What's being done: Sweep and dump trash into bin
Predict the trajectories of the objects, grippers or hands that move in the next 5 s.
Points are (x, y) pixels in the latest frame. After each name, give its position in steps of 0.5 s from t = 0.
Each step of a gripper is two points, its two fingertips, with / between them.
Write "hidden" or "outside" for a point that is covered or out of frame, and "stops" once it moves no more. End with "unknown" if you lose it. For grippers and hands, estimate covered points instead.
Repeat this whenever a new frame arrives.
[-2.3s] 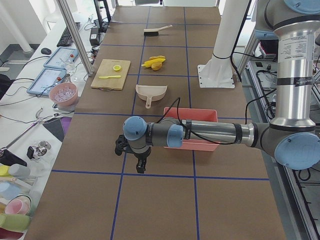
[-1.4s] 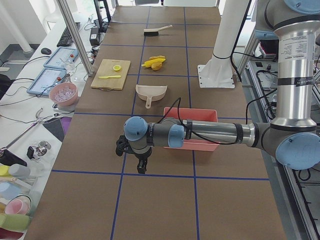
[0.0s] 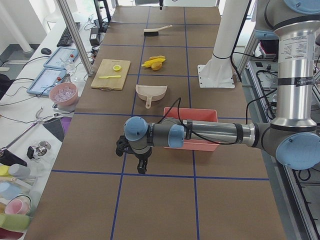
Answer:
hand brush with black bristles: (155, 31) (155, 31) (155, 31) (155, 31) (155, 31) (153, 30) (151, 28) (148, 26) (148, 25) (150, 25) (152, 24)
robot's left gripper: (145, 170)/(148, 152) (145, 169)/(148, 152) (145, 169)/(148, 152) (146, 168)/(149, 150) (148, 163)/(151, 146) (141, 135)/(146, 120) (133, 100)/(142, 89) (144, 84)/(155, 78) (150, 82)/(164, 80) (145, 89)/(158, 88) (145, 96)/(158, 95)
robot's right gripper: (161, 12)/(162, 9) (163, 24)/(163, 20) (166, 29)/(167, 24) (168, 31)/(168, 26) (168, 31)/(169, 29) (168, 31)/(168, 29) (164, 28)/(164, 27) (162, 27)/(162, 25) (162, 24)/(162, 23) (161, 25)/(161, 24) (166, 22)/(166, 22)

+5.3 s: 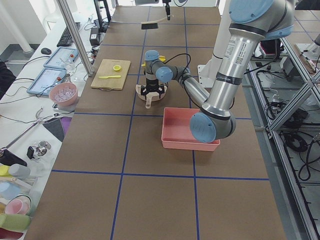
beige dustpan: (151, 94) (151, 94) (151, 93) (151, 93) (150, 91) (148, 84) (145, 79) (150, 77) (154, 76) stops
hand brush with black bristles: (153, 24) (155, 32) (156, 40) (157, 45) (158, 48) (158, 49) (159, 49) (160, 49) (161, 50) (162, 52) (163, 53)
robot's left gripper: (146, 99)/(159, 98) (146, 103)/(159, 102) (145, 104)/(157, 103) (150, 104)/(156, 103) (151, 102)/(155, 101) (148, 92)/(152, 91) (145, 87)/(149, 86) (150, 85)/(154, 85) (153, 84)/(157, 83) stops
robot's right gripper: (169, 21)/(169, 21) (170, 27)/(169, 27) (172, 39)/(171, 39) (172, 45)/(172, 45) (174, 46)/(174, 47) (174, 47)/(174, 47) (175, 47)/(174, 47) (176, 47)/(176, 47) (177, 47)/(177, 48) (178, 50)/(178, 50) (179, 51)/(179, 51)

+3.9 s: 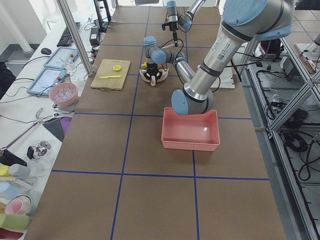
hand brush with black bristles: (161, 49) (162, 51) (163, 53) (163, 55) (163, 58) (162, 57) (161, 56) (158, 55) (156, 54) (153, 58) (156, 60)
yellow toy corn cob: (154, 62) (153, 64) (153, 65) (152, 67) (152, 70) (152, 71) stops
robot's right gripper: (176, 47)/(176, 47) (178, 50)/(178, 50) (179, 51)/(179, 51) (181, 55)/(181, 55) (180, 60)/(180, 60) (180, 62)/(180, 63) (177, 55)/(177, 55) (174, 50)/(174, 50) (171, 52)/(171, 52) (170, 56)/(169, 55) (174, 59)/(173, 59)

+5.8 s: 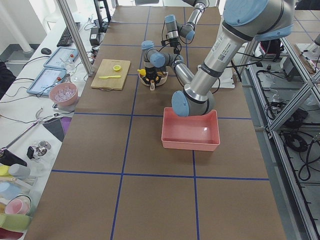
beige dustpan: (153, 79) (153, 78) (152, 77) (150, 73) (147, 69) (146, 68) (148, 70) (158, 77) (168, 84) (172, 91) (174, 99)
hand brush with black bristles: (162, 64) (160, 60) (157, 55) (150, 46) (143, 36) (146, 31) (147, 27) (145, 25) (142, 23) (151, 21) (158, 19)
yellow toy corn cob: (150, 74) (149, 72) (149, 70) (147, 67) (143, 62) (141, 61) (143, 62) (152, 69) (161, 76) (165, 83) (169, 90)
yellow-brown toy potato: (152, 79) (152, 77) (151, 76) hidden hidden hidden hidden hidden hidden (171, 94) (173, 98)
tan toy ginger root: hidden hidden hidden hidden hidden hidden hidden hidden (174, 74) (177, 80) (181, 87)
robot's left gripper: (151, 88)/(155, 88) (151, 88)/(155, 87) (151, 86)/(155, 86) (149, 82)/(153, 82) (145, 79)/(149, 79) (143, 74)/(147, 74) (152, 80)/(157, 80) (163, 89)/(168, 89) (170, 97)/(176, 96) (173, 105)/(178, 105) (175, 114)/(181, 114)
robot's right gripper: (179, 64)/(179, 64) (181, 64)/(180, 64) (175, 55)/(175, 56) (166, 46)/(166, 46) (159, 35)/(159, 34) (163, 30)/(164, 30) (160, 28)/(160, 27) (151, 25)/(151, 25) (155, 23)/(155, 22) (167, 19)/(166, 17) (172, 18)/(172, 17)

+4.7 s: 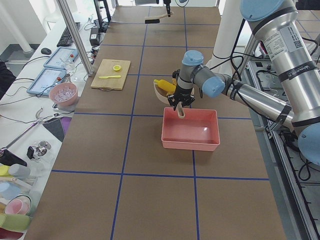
beige dustpan: (173, 95) (176, 102) (179, 108) (182, 114) (185, 120) (190, 125) (196, 130) (202, 133) (204, 133) (204, 131) (199, 127)
yellow toy corn cob: (167, 86) (170, 93) (173, 99) (177, 106) (180, 112) (185, 117) (191, 122) (190, 126) (191, 128) (192, 131) (193, 131)
yellow-brown toy potato: (171, 94) (174, 101) (178, 107) (182, 114) (185, 120) (190, 123) (195, 127) (191, 129) (189, 133) (188, 137) (188, 138)
tan toy ginger root: (179, 83) (182, 90) (185, 97) (188, 102) (191, 108) (195, 112) (199, 116) (201, 118) (200, 120) (198, 121) (197, 121)
robot's left gripper: (174, 110)/(180, 110) (176, 117)/(182, 117) (181, 125)/(186, 125) (185, 131)/(190, 131) (192, 135)/(197, 134) (201, 139)/(206, 137) (209, 140)/(215, 137) (217, 139)/(222, 135) (222, 139)/(227, 135) (221, 138)/(226, 134) (217, 133)/(221, 129)
robot's right gripper: (170, 18)/(169, 17) (174, 18)/(174, 16) (177, 18)/(177, 16) (177, 19)/(177, 17) (174, 21)/(174, 20) (172, 22)/(172, 21) (171, 23)/(171, 22) (171, 23)/(171, 22) (171, 24)/(171, 20) (169, 24)/(168, 19) (164, 21)/(163, 16)

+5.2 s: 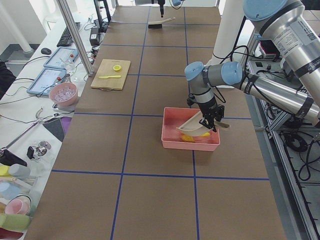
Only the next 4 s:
beige dustpan: (198, 125) (184, 118) (165, 107) (138, 92) (144, 83) (150, 78) (157, 79) (162, 80) (164, 81)
robot's left gripper: (215, 131)/(220, 128) (207, 127)/(211, 123) (184, 117)/(188, 114) (154, 101)/(158, 98) (150, 92)/(155, 90) (152, 89)/(157, 88) (155, 88)/(159, 89) (160, 89)/(164, 89) (162, 91)/(166, 91)
robot's right gripper: (162, 19)/(161, 14) (158, 13)/(158, 8) (155, 11)/(156, 7) stops

